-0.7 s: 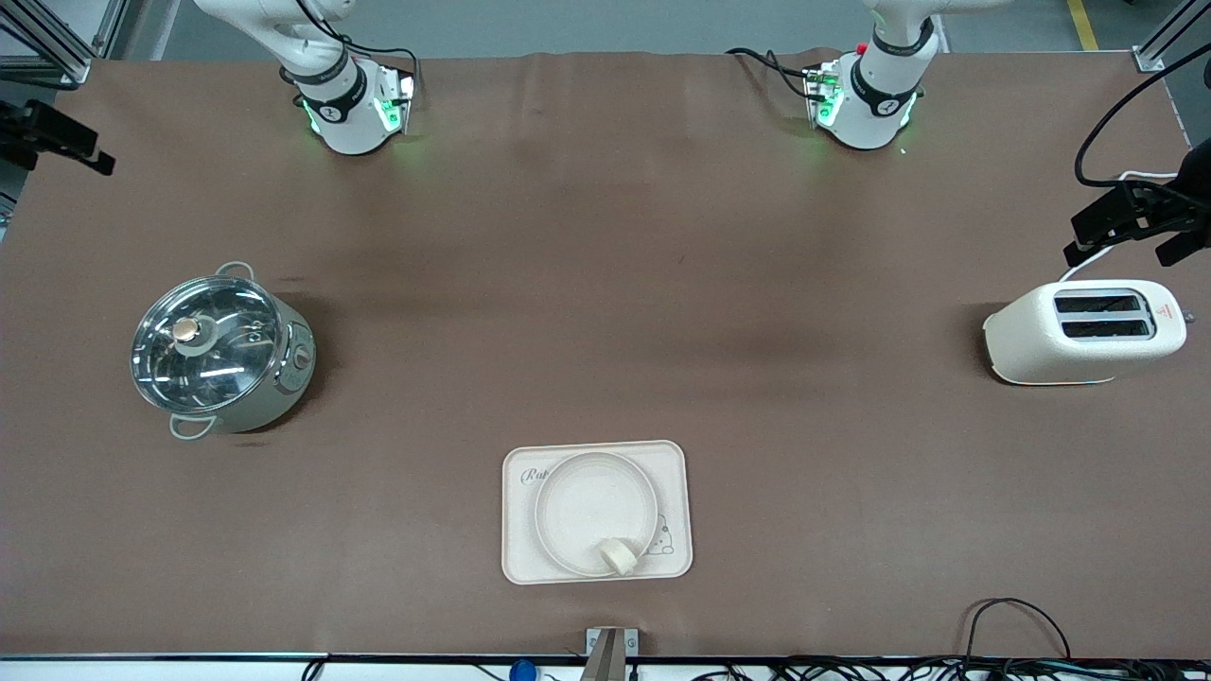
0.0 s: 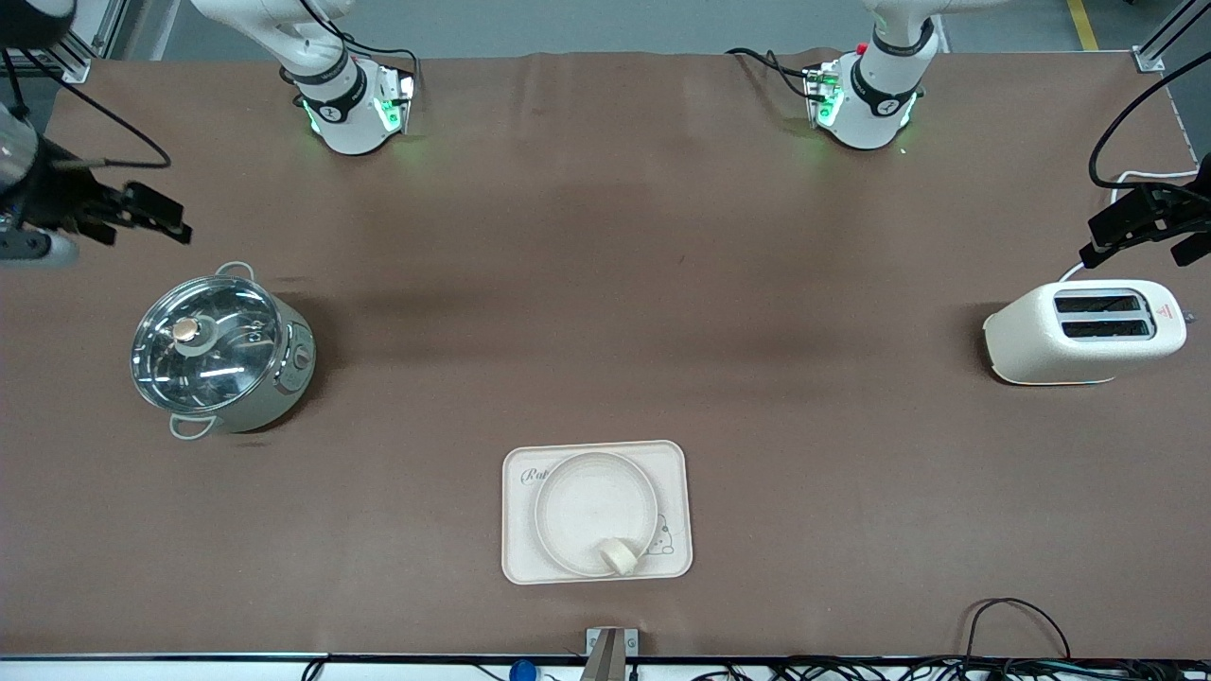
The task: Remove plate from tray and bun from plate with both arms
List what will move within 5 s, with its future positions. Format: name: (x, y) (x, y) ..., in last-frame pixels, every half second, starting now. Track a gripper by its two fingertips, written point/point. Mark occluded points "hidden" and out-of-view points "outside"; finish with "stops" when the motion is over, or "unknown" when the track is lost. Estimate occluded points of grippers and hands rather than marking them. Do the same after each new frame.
round cream plate: (596, 513) (596, 513) (596, 513) (596, 513) (596, 513) (600, 514) (613, 502) (618, 426) (601, 374) stops
small white bun: (617, 554) (617, 554) (617, 554) (617, 554) (617, 554) (604, 548) (575, 518) (587, 445) (574, 389) stops
robot's left gripper: (1087, 261)/(1173, 259) (1087, 262)/(1173, 259) (1086, 262)/(1172, 260) (1085, 263)/(1170, 261) (1085, 263)/(1170, 261) (1084, 264)/(1169, 261) (1084, 264)/(1169, 261) (1083, 264)/(1168, 262) (974, 289)/(1049, 283) (726, 368)/(786, 357) (603, 387)/(655, 376)
robot's right gripper: (117, 238)/(187, 237) (289, 381)/(337, 384) (413, 447)/(455, 462) (499, 467)/(540, 484) (524, 486)/(558, 501) (545, 495)/(548, 496) (556, 494)/(558, 495) (557, 413)/(559, 413) (546, 370)/(548, 370) (522, 357)/(544, 355) (391, 344)/(442, 342)

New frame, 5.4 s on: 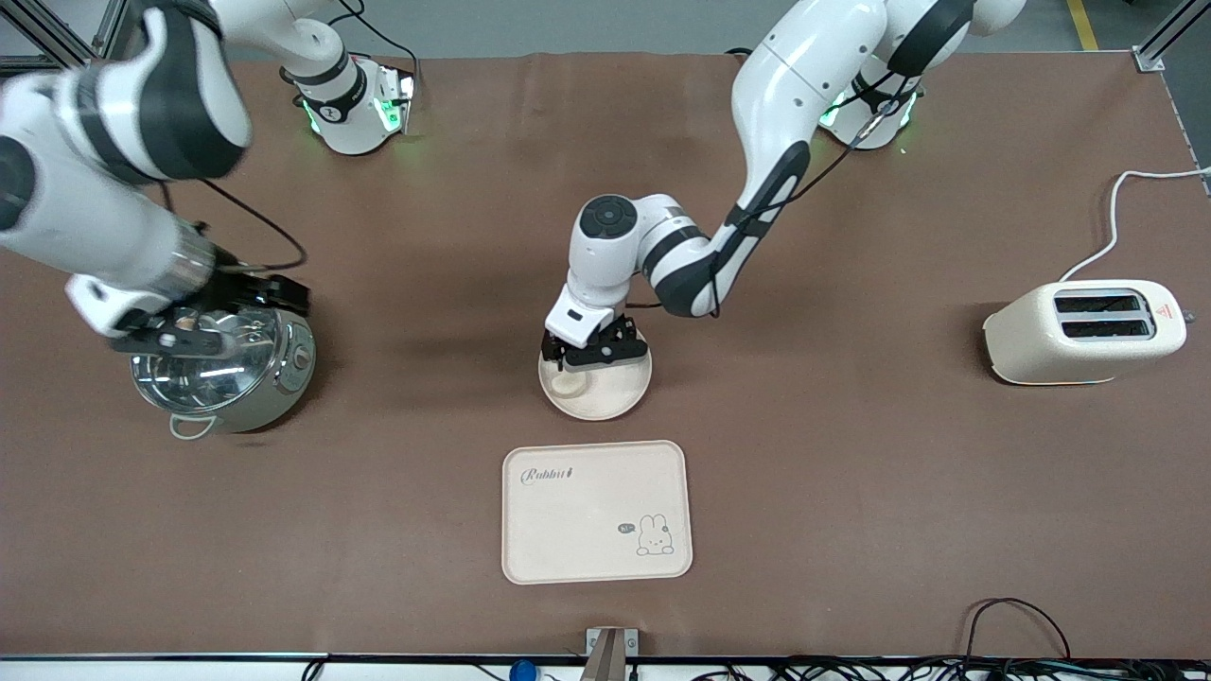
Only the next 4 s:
small white bun: (568, 382) (568, 382) (572, 386) (608, 399) (739, 437) (811, 435) (827, 431) stops
robot's left gripper: (559, 367)/(609, 360) (552, 373)/(599, 369) (560, 384)/(582, 383) (592, 404)/(597, 403) (782, 437)/(786, 437) (816, 428)/(831, 429) (840, 425)/(898, 431) (973, 344)/(1055, 344) (1038, 273)/(1124, 269)
robot's right gripper: (237, 307)/(300, 309) (109, 266)/(183, 271) (75, 242)/(151, 247) (44, 223)/(123, 228) (54, 221)/(133, 225) (38, 194)/(120, 198) stops

